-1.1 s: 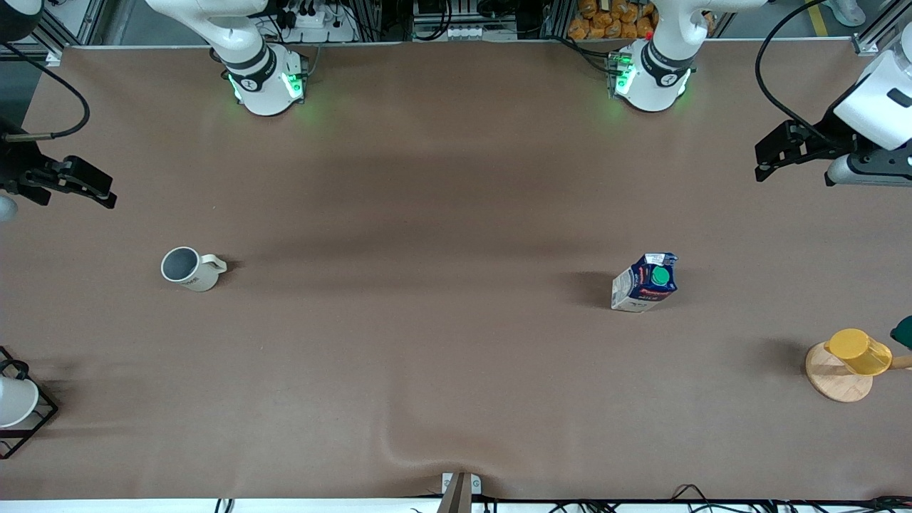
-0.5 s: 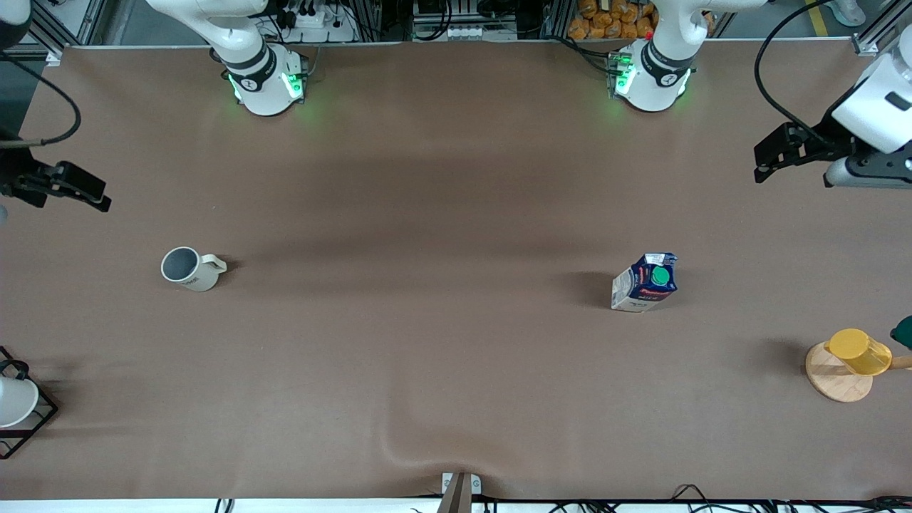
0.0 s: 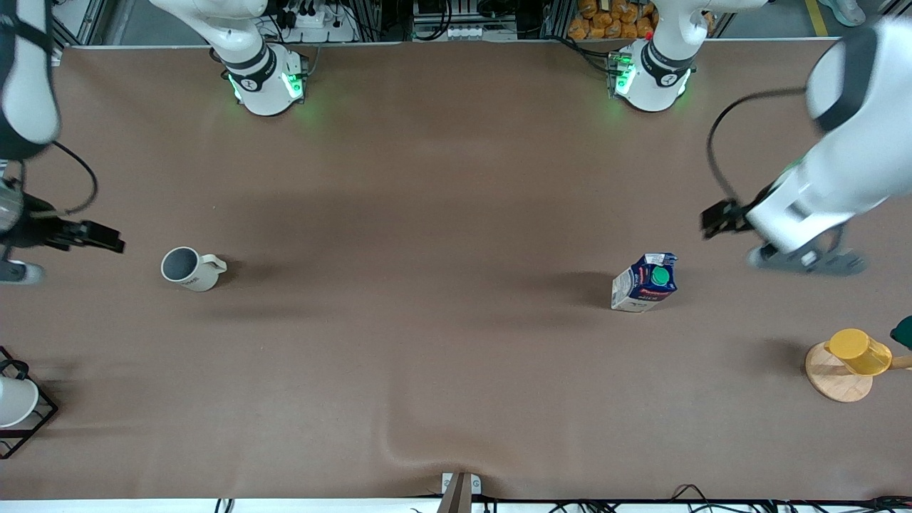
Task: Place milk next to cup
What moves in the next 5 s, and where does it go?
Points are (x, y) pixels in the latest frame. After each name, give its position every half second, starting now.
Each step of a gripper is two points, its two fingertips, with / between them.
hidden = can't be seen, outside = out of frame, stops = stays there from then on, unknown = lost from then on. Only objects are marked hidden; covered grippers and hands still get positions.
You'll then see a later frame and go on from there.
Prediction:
white mug: (192, 268) (192, 268) (192, 268) (193, 268) (195, 268) (215, 266) (291, 264) (394, 264) (454, 268) (465, 269) (465, 269)
blue and white milk carton: (643, 282) (643, 282) (643, 282) (643, 282) (643, 284) (650, 292) (670, 303) (685, 305) (684, 305) (684, 305) (662, 298)
robot's left gripper: (708, 233)/(764, 239) (654, 269)/(701, 277) (641, 269)/(685, 276) (633, 268)/(673, 275) (643, 273)/(660, 276) (653, 283)/(667, 285) (675, 293)/(689, 294) (691, 294)/(705, 294) (689, 294)/(704, 294) (689, 294)/(704, 294) (682, 293)/(696, 293)
robot's right gripper: (70, 245)/(120, 247) (103, 261)/(145, 261) (133, 270)/(171, 271) (141, 273)/(172, 271) (168, 274)/(176, 273) (183, 263)/(185, 263) (275, 256)/(277, 257) (381, 255)/(382, 257) (442, 257)/(443, 258) (441, 255)/(454, 266) (412, 247)/(440, 274)

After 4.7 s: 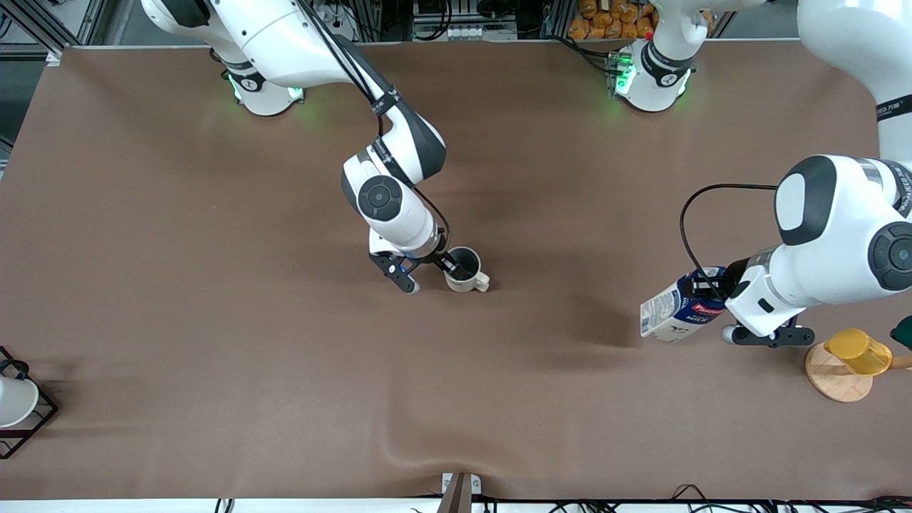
blue and white milk carton: (684, 305) (645, 292) (564, 243) (497, 193) (463, 190) (463, 220) (464, 227) stops
robot's left gripper: (689, 294)/(703, 294) (654, 284)/(669, 284) (566, 226)/(581, 225) (489, 172)/(503, 170) (452, 169)/(465, 168) (451, 202)/(464, 199) (457, 213)/(470, 211) (456, 215)/(469, 213) (446, 219)/(476, 214) (436, 212)/(480, 206) (547, 263)/(596, 250)
robot's right gripper: (434, 253)/(455, 272) (372, 248)/(403, 276) (249, 254)/(289, 276) (169, 266)/(210, 280) (127, 266)/(167, 275) (116, 216)/(159, 221) (103, 211)/(147, 216) (69, 223)/(118, 228) (65, 225)/(115, 231) (55, 223)/(109, 229) (54, 219)/(108, 225)

